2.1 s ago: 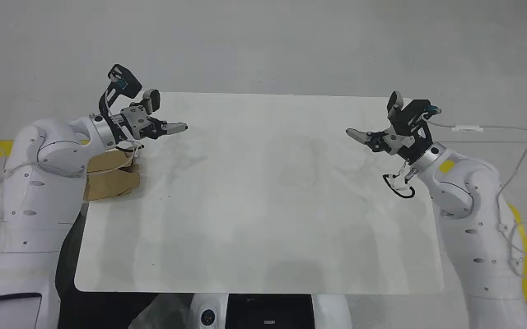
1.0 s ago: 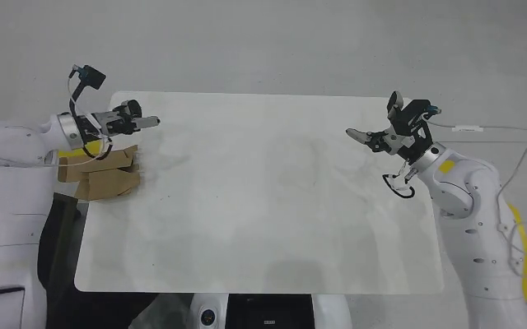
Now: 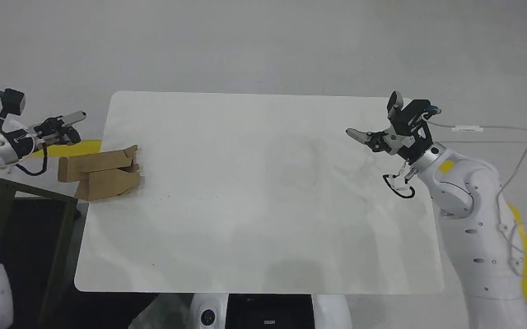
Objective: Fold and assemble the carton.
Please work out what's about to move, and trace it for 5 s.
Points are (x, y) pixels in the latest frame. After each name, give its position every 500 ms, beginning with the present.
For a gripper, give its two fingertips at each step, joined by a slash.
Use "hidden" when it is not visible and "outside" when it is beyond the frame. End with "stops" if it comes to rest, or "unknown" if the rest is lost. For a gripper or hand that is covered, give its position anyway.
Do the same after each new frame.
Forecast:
brown cardboard carton: (103, 174) (103, 174) (103, 174) (108, 164) (116, 147) (145, 141) (180, 138) (214, 135) (234, 148) (248, 162) (247, 167)
robot's left gripper: (76, 132)/(83, 113) (44, 153)/(60, 127) (56, 176)/(76, 150) (66, 168)/(72, 158) (73, 136)/(73, 136) (83, 103)/(83, 103) (128, 96)/(128, 96) (178, 100)/(178, 100) (218, 126)/(218, 126) (224, 130)/(224, 130) (224, 138)/(224, 138)
robot's right gripper: (345, 133)/(387, 95) (345, 133)/(387, 95) (345, 133)/(387, 95) (345, 133)/(387, 95) (345, 133)/(387, 95) (345, 133)/(387, 95) (345, 133)/(387, 95) (345, 133)/(387, 95) (345, 133)/(387, 95) (345, 133)/(387, 95) (331, 145)/(361, 106)

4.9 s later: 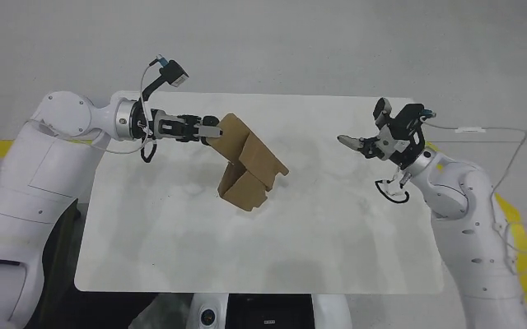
brown cardboard carton: (246, 164) (251, 181) (260, 195) (262, 196) (259, 195) (261, 189) (270, 163) (280, 140) (282, 130) (282, 132) (273, 136)
robot's left gripper: (224, 134)/(224, 134) (235, 151)/(235, 151) (247, 163)/(247, 163) (250, 163)/(250, 163) (248, 162)/(248, 162) (245, 147)/(245, 156) (236, 126)/(232, 146) (240, 140)/(239, 170) (247, 148)/(247, 173) (252, 157)/(252, 158) (243, 158)/(243, 158)
robot's right gripper: (337, 140)/(373, 103) (303, 172)/(312, 131) (280, 191)/(280, 148) (270, 206)/(266, 162) (258, 195)/(256, 182) (257, 189)/(257, 188) (269, 156)/(269, 155) (286, 127)/(286, 127) (288, 122)/(288, 121) (287, 122)/(287, 121) (295, 138)/(294, 119)

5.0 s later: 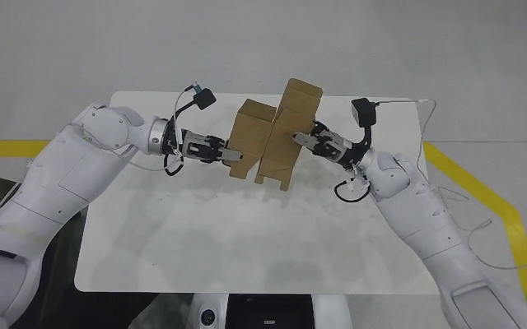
brown cardboard carton: (273, 136) (268, 157) (264, 178) (259, 200) (261, 182) (263, 163) (264, 151) (264, 150) (262, 151) (260, 152) (258, 152)
robot's left gripper: (243, 158)/(243, 158) (234, 186)/(234, 186) (228, 203)/(228, 203) (227, 208)/(227, 208) (222, 190)/(227, 196) (223, 158)/(220, 165) (227, 163)/(220, 165) (223, 154)/(217, 156) (225, 150)/(221, 147) (227, 148)/(227, 145) (229, 149)/(229, 148)
robot's right gripper: (295, 138)/(294, 119) (311, 168)/(305, 145) (302, 188)/(295, 167) (287, 188)/(285, 183) (290, 178)/(290, 178) (292, 158)/(292, 157) (293, 146)/(293, 146) (290, 149)/(290, 148) (288, 149)/(288, 149) stops

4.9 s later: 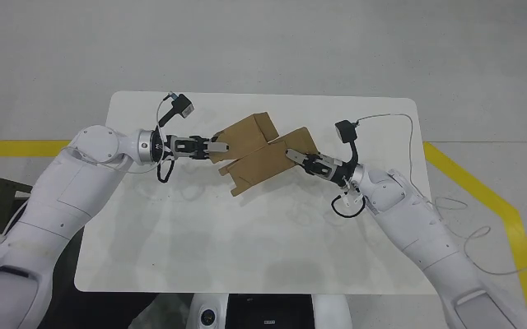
brown cardboard carton: (259, 153) (253, 148) (243, 156) (247, 168) (250, 173) (254, 176) (258, 178) (262, 178) (267, 175) (268, 172) (267, 170)
robot's left gripper: (229, 150)/(229, 148) (228, 146)/(228, 146) (225, 153)/(225, 153) (237, 167)/(237, 167) (240, 172)/(241, 172) (242, 175)/(242, 175) (242, 177)/(242, 177) (245, 179)/(245, 179) (241, 167)/(244, 181) (244, 175)/(238, 185) (250, 179)/(244, 191)
robot's right gripper: (285, 152)/(285, 151) (295, 152)/(295, 148) (305, 177)/(298, 154) (277, 187)/(268, 166) (276, 181)/(271, 163) (267, 179)/(263, 168) (264, 180)/(260, 172) (258, 180)/(256, 176) (259, 175)/(259, 175) (260, 169)/(260, 168) (256, 168)/(256, 167)

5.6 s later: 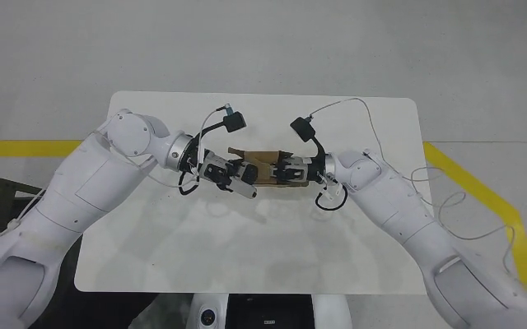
brown cardboard carton: (265, 168) (269, 165) (263, 175) (266, 172) (273, 158) (270, 152) (269, 153) (275, 157) (280, 160) (278, 163) (271, 167)
robot's left gripper: (256, 179)/(254, 196) (245, 167)/(244, 178) (242, 161)/(240, 172) (244, 165)/(243, 175) (245, 173)/(245, 185) (251, 182)/(251, 195) (251, 179)/(251, 193) (246, 172)/(245, 184) (224, 157)/(228, 166) (216, 153)/(227, 163) (223, 155)/(236, 170)
robot's right gripper: (252, 169)/(252, 169) (261, 166)/(261, 165) (255, 177)/(255, 177) (257, 173)/(257, 173) (268, 155)/(268, 154) (265, 146)/(265, 146) (258, 154)/(258, 154) (273, 145)/(273, 145) (282, 156)/(282, 156) (274, 166)/(274, 166) (265, 169)/(265, 169)

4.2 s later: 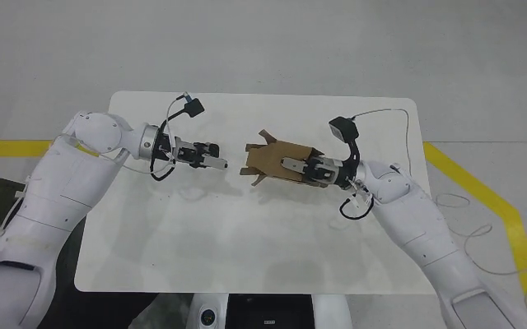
brown cardboard carton: (282, 161) (275, 165) (268, 168) (263, 170) (264, 167) (266, 163) (274, 155) (268, 161) (262, 164) (260, 174) (259, 180)
robot's left gripper: (218, 156)/(226, 166) (219, 153)/(232, 165) (225, 154)/(238, 169) (227, 153)/(239, 167) (228, 152)/(239, 165) (227, 154)/(238, 166) (229, 159)/(240, 173) (230, 158)/(242, 173) (233, 161)/(245, 177) (224, 147)/(235, 159) (221, 147)/(233, 157)
robot's right gripper: (280, 161)/(280, 161) (270, 168)/(270, 168) (263, 171)/(262, 170) (256, 175)/(256, 175) (253, 177)/(253, 177) (263, 164)/(263, 164) (270, 159)/(269, 159) (258, 168)/(258, 168) (255, 169)/(255, 169) (258, 176)/(258, 176) (249, 191)/(249, 191)

